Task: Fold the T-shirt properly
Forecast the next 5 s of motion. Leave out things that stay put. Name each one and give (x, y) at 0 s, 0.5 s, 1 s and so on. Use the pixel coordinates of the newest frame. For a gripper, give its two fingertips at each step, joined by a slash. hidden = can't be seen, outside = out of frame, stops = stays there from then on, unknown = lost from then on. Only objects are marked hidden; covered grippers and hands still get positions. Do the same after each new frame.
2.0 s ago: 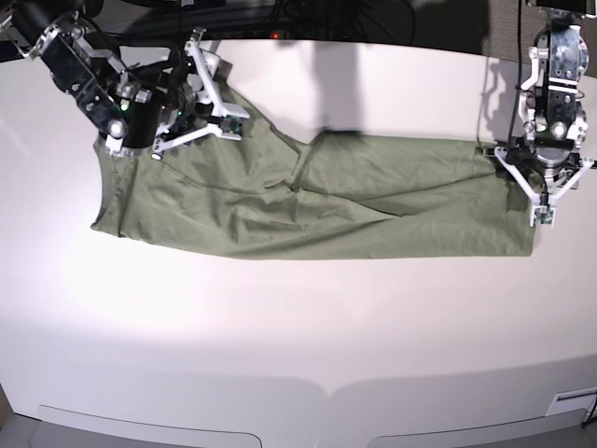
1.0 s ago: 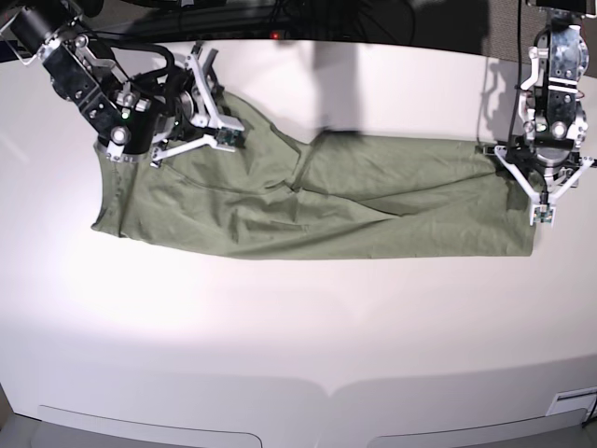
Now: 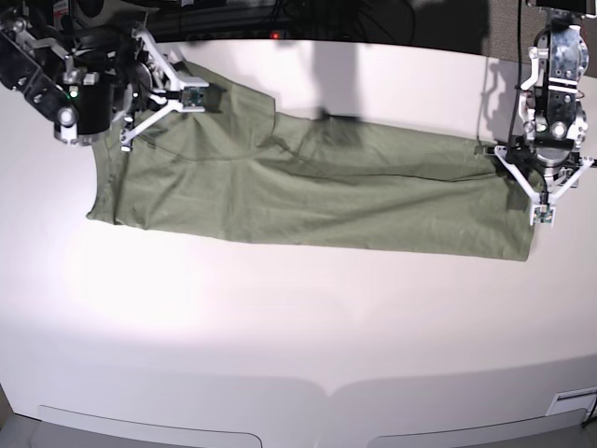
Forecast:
olive green T-shirt: (289, 177) (291, 178) (294, 180) (294, 180) (295, 180) (295, 180) (295, 180) (295, 180) (296, 181) (305, 187) (316, 195)
robot's left gripper: (546, 185)/(524, 182) (546, 184)/(524, 181) (546, 184)/(524, 181) (546, 184)/(524, 181) (546, 184)/(524, 181) (554, 186)/(532, 182) (553, 187)/(532, 183) (557, 203)/(535, 200) (523, 212)/(501, 210) (518, 205)/(497, 203) (534, 210)/(512, 206)
robot's right gripper: (168, 73)/(167, 74) (160, 90)/(160, 92) (146, 158)/(145, 160) (149, 186)/(148, 187) (162, 203)/(162, 204) (133, 198)/(132, 199) (132, 188)/(116, 207) (125, 250)/(104, 262) (186, 202)/(165, 214) (184, 218)/(164, 225) (171, 260)/(151, 267)

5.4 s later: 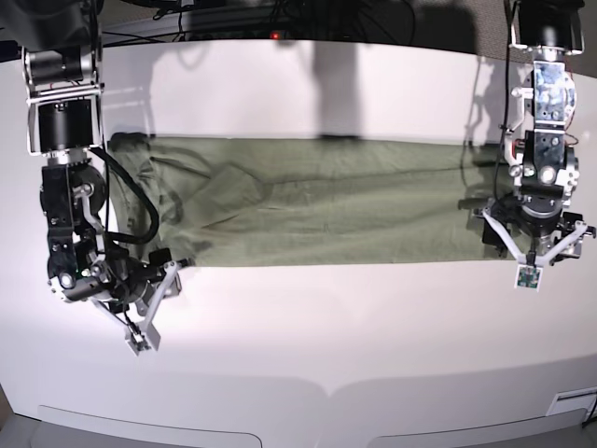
olive green T-shirt: (325, 202) (325, 202) (325, 202) (325, 202) (325, 199) (325, 198) (325, 197) (323, 198) (320, 201) (300, 203) (289, 203)
robot's left gripper: (545, 262)/(505, 255) (543, 272)/(503, 258) (583, 260)/(556, 254) (568, 209)/(545, 215) (528, 194)/(509, 202) (551, 176)/(534, 185) (544, 175)/(527, 185) (541, 173)/(533, 178) (537, 211)/(536, 212) (469, 229)/(467, 229) (420, 220)/(419, 220)
robot's right gripper: (177, 291)/(155, 299) (190, 323)/(167, 334) (213, 308)/(191, 322) (221, 321)/(199, 337) (223, 325)/(200, 343) (223, 325)/(200, 343) (223, 325)/(200, 343) (223, 325)/(200, 342) (214, 326)/(191, 343) (206, 327)/(183, 344) (202, 325)/(179, 341)

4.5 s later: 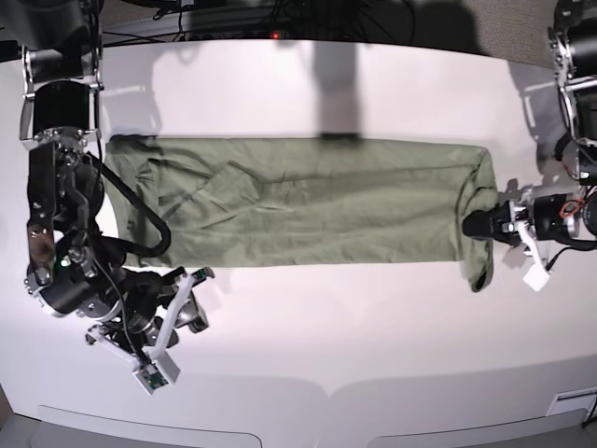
olive green T-shirt: (300, 203) (289, 203) (277, 203) (275, 203) (275, 203) (275, 203) (275, 203) (274, 205) (274, 207) (295, 217) (315, 232)
robot's left gripper: (469, 229)/(467, 229) (420, 220)/(419, 220) (359, 212)/(358, 212) (356, 230)/(349, 231) (354, 228)/(346, 229) (362, 241)/(351, 239) (361, 241)/(350, 239) (331, 196)/(315, 184) (333, 206)/(316, 193) (339, 233)/(321, 217) (427, 289)/(403, 275)
robot's right gripper: (206, 327)/(183, 344) (202, 325)/(179, 341) (203, 325)/(179, 341) (202, 325)/(179, 341) (202, 326)/(179, 341) (81, 276)/(59, 276) (97, 211)/(74, 210) (143, 210)/(120, 205) (150, 202)/(140, 200) (174, 229)/(171, 229) (199, 286)/(197, 285)

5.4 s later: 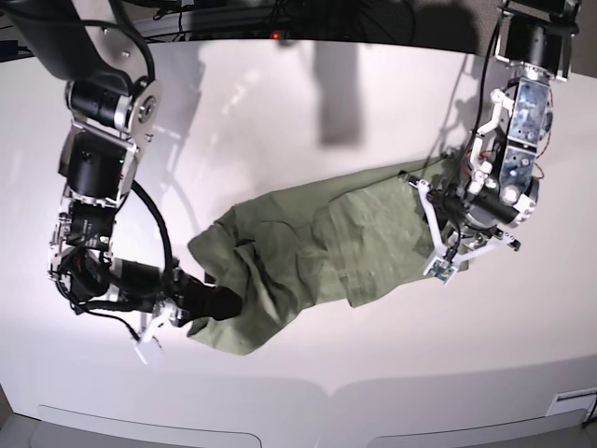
olive green T-shirt: (326, 247) (369, 238) (387, 233) (386, 222) (384, 212) (384, 211) (384, 215) (382, 228) (384, 236) (384, 238) (386, 249)
robot's left gripper: (446, 233)/(433, 225) (480, 243)/(455, 228) (564, 251)/(540, 240) (583, 247)/(558, 237) (583, 247)/(558, 236) (528, 263)/(500, 255) (410, 202)/(379, 195) (408, 178)/(380, 171) (414, 199)/(386, 192) (414, 196)/(387, 189) (421, 202)/(394, 196)
robot's right gripper: (227, 317)/(226, 316) (329, 316)/(327, 315) (399, 298)/(397, 298) (401, 290)/(399, 291) (462, 271)/(454, 275) (406, 312)/(390, 319) (393, 315)/(378, 324) (374, 268)/(359, 276) (323, 227)/(309, 236) (378, 287)/(363, 299) (356, 268)/(342, 279)

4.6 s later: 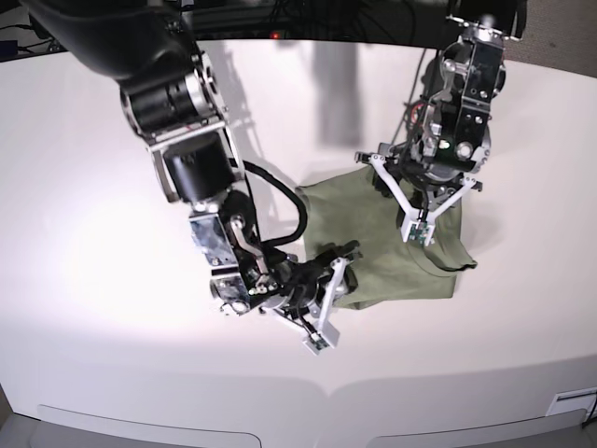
olive green T-shirt: (384, 238) (387, 252) (388, 255) (384, 242) (385, 243) (385, 243) (385, 243) (386, 240) (387, 235) stops
robot's left gripper: (414, 197)/(387, 190) (427, 211)/(400, 205) (436, 236)/(410, 229) (449, 237)/(424, 228) (455, 298)/(427, 288) (420, 252)/(393, 244) (420, 232)/(393, 224) (424, 223)/(397, 215) (435, 223)/(409, 214) (443, 251)/(415, 241) (503, 243)/(476, 231)
robot's right gripper: (377, 282)/(362, 293) (350, 265)/(336, 276) (343, 208)/(331, 221) (328, 127)/(318, 143) (376, 242)/(363, 260) (370, 225)/(357, 240) (341, 289)/(324, 302) (308, 206)/(295, 220) (327, 156)/(316, 172) (320, 188)/(308, 205) (262, 246)/(246, 261)

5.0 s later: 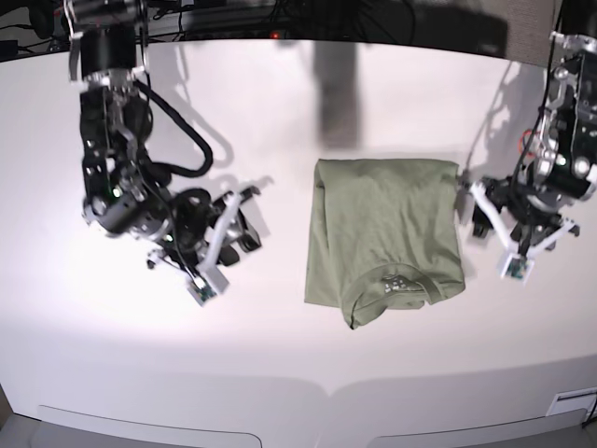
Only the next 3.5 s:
robot's left gripper: (503, 243)/(476, 231) (544, 169)/(515, 155) (568, 84)/(539, 70) outside outside outside outside outside
robot's right gripper: (262, 246)/(246, 261) (163, 143)/(143, 157) (128, 15)/(107, 26) outside outside outside outside/(185, 4) (212, 11)/(198, 16)

